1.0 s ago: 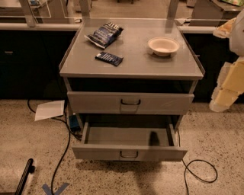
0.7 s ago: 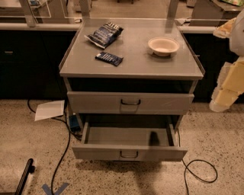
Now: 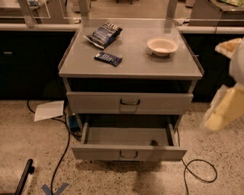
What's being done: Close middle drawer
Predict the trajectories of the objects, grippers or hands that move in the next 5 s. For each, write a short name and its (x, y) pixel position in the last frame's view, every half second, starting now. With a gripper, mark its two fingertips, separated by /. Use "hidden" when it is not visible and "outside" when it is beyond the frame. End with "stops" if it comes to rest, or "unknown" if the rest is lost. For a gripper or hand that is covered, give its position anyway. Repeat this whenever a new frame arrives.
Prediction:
robot gripper: (216, 48)/(204, 129) (201, 86)/(177, 146) (188, 114)/(171, 144) (181, 124)/(176, 134) (177, 129)/(175, 132) (173, 132)/(171, 135) (167, 137)/(166, 139) (163, 142)/(162, 144) (159, 149)/(158, 151) (158, 152)/(157, 155) (156, 156)/(155, 158)

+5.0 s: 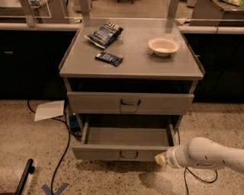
gray drawer with black handle: (129, 139) (129, 138) (129, 137) (129, 136) (129, 134) (129, 132) (129, 129) (129, 127) (128, 125) stops
robot gripper: (156, 156)/(155, 158) (155, 154)/(155, 156) (154, 152)/(154, 154) (154, 149)/(154, 151) (154, 145)/(154, 148) (154, 142)/(154, 144) (154, 138)/(154, 140) (153, 135)/(153, 137) (153, 131)/(153, 133) (154, 135)/(154, 137) (156, 139)/(156, 141)

